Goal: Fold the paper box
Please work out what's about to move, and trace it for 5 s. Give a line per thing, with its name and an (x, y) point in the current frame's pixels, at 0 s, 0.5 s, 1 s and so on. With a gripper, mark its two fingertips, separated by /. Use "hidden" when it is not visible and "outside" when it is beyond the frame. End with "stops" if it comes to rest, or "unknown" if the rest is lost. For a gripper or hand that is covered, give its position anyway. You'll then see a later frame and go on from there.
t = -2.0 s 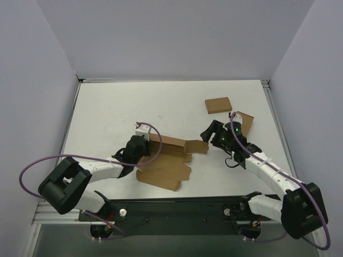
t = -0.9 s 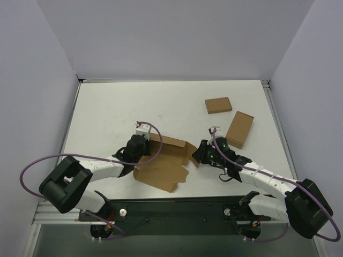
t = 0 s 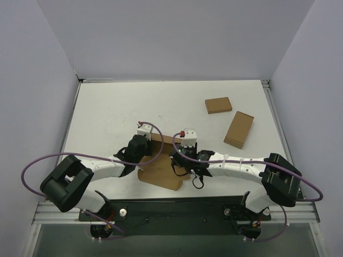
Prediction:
brown cardboard box with flaps: (165, 162) (166, 163) (168, 163) (166, 164) (167, 164) (168, 162) (170, 161) (172, 160) (174, 160) (174, 160) (169, 163)
robot's right gripper: (176, 157)/(185, 156) (179, 148)/(192, 146) (210, 152)/(221, 153) (193, 162)/(201, 161) (184, 160)/(194, 157) (183, 155)/(192, 152) (186, 150)/(191, 149) (191, 145)/(192, 145) (195, 144)/(195, 144) (194, 144)/(199, 145) (184, 159)/(197, 156)

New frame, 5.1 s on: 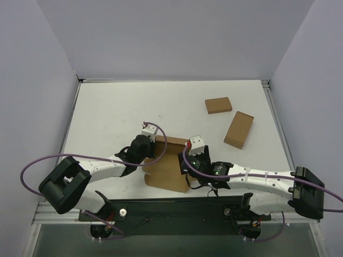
brown cardboard box with flaps: (168, 163) (169, 164) (169, 164) (169, 164) (170, 164) (171, 164) (173, 164) stops
robot's left gripper: (154, 146)/(155, 146) (147, 146)/(160, 151) (145, 140)/(157, 142) (149, 138)/(158, 138) (153, 141)/(160, 141) (155, 143)/(158, 143) (154, 146)/(157, 145) (147, 144)/(157, 143) (137, 119)/(151, 121) (135, 113)/(149, 117) (144, 123)/(157, 130)
robot's right gripper: (184, 161)/(197, 158) (189, 145)/(202, 147) (193, 144)/(203, 148) (189, 145)/(198, 148) (189, 145)/(196, 148) (190, 146)/(195, 148) (191, 147)/(194, 149) (194, 146)/(206, 147) (192, 154)/(201, 152) (189, 151)/(193, 151) (191, 148)/(191, 148)

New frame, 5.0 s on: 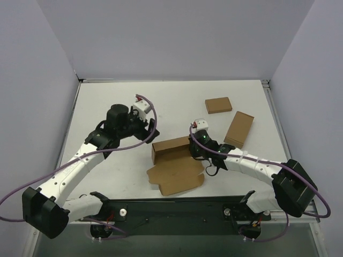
brown cardboard box with flaps: (175, 165) (177, 169) (178, 175) (179, 171) (180, 165) (173, 162) (165, 149) (166, 151) (169, 151) (177, 152) (182, 151)
robot's left gripper: (148, 124)/(159, 133) (161, 135)/(169, 148) (166, 145)/(173, 157) (167, 149)/(172, 159) (168, 154)/(168, 155) (163, 155)/(164, 155) (150, 149)/(157, 151) (140, 148)/(153, 149) (133, 163)/(144, 162) (155, 170)/(164, 173) (163, 160)/(173, 166)
robot's right gripper: (190, 148)/(191, 148) (190, 154)/(190, 154) (189, 157)/(189, 157) (188, 157)/(189, 157) (187, 159)/(191, 158) (200, 140)/(211, 142) (198, 162)/(208, 166) (189, 163)/(198, 165) (187, 166)/(197, 169) (188, 163)/(197, 165) (204, 162)/(216, 164)

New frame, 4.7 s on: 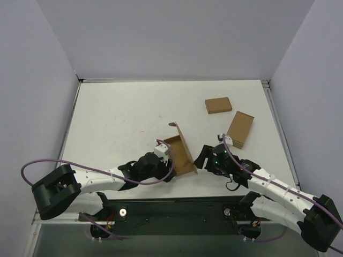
robot's left gripper: (167, 168)/(176, 173) (152, 140)/(164, 144) (154, 118)/(163, 123) (154, 122)/(162, 128) (152, 126)/(160, 137) (142, 122)/(152, 132) (150, 126)/(156, 137) (156, 132)/(159, 138) (162, 138)/(162, 138) (161, 140)/(161, 140) (160, 140)/(160, 140)
robot's right gripper: (195, 163)/(205, 165) (207, 161)/(219, 162) (193, 146)/(206, 145) (187, 141)/(192, 139) (187, 140)/(187, 140) (188, 137)/(188, 137) (187, 139)/(187, 139) (188, 138)/(188, 138) (189, 135)/(189, 135) (198, 142)/(207, 136) (203, 144)/(212, 139)

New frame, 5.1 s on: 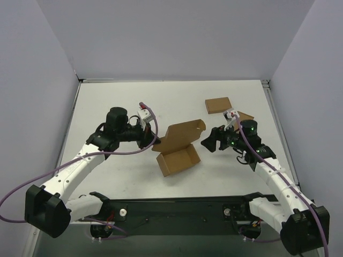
brown cardboard box with flaps: (179, 148) (181, 149) (180, 147) (178, 145) (180, 143) (182, 145) (183, 148) (183, 148) (181, 141) (181, 145) (184, 149)
robot's left gripper: (160, 141)/(160, 141) (161, 142)/(161, 142) (161, 141)/(161, 141) (159, 137)/(159, 137) (159, 131)/(159, 131) (163, 135)/(163, 135) (165, 139)/(165, 139) (164, 140)/(164, 140) (163, 130)/(163, 130) (162, 139)/(162, 139) (164, 141)/(164, 141)
robot's right gripper: (202, 142)/(211, 137) (201, 140)/(210, 134) (199, 137)/(204, 131) (200, 136)/(200, 136) (198, 140)/(198, 140) (201, 141)/(201, 141) (200, 148)/(201, 148) (200, 148)/(200, 148) (195, 139)/(196, 139) (193, 143)/(197, 143) (193, 147)/(196, 147)

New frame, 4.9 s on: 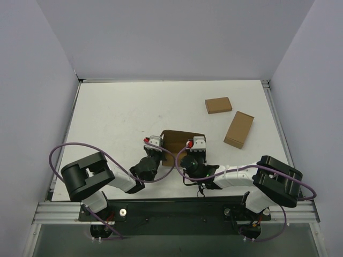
brown cardboard box with flaps: (182, 149) (193, 152) (195, 147) (186, 142) (182, 140) (184, 141) (185, 143) (184, 143) (180, 139) (180, 135) (181, 139)
robot's left gripper: (164, 141)/(164, 141) (172, 146)/(172, 146) (174, 146)/(174, 146) (163, 139)/(163, 139) (160, 140)/(160, 140) (162, 140)/(162, 140) (162, 141)/(162, 141) (162, 140)/(162, 140) (160, 129)/(160, 129) (164, 125)/(164, 125) (166, 130)/(166, 130)
robot's right gripper: (194, 146)/(197, 146) (188, 151)/(192, 151) (183, 154)/(191, 153) (179, 153)/(190, 150) (199, 136)/(212, 133) (200, 134)/(210, 129) (198, 123)/(205, 119) (200, 127)/(202, 126) (197, 129)/(197, 129) (199, 126)/(199, 126) (201, 133)/(201, 133)

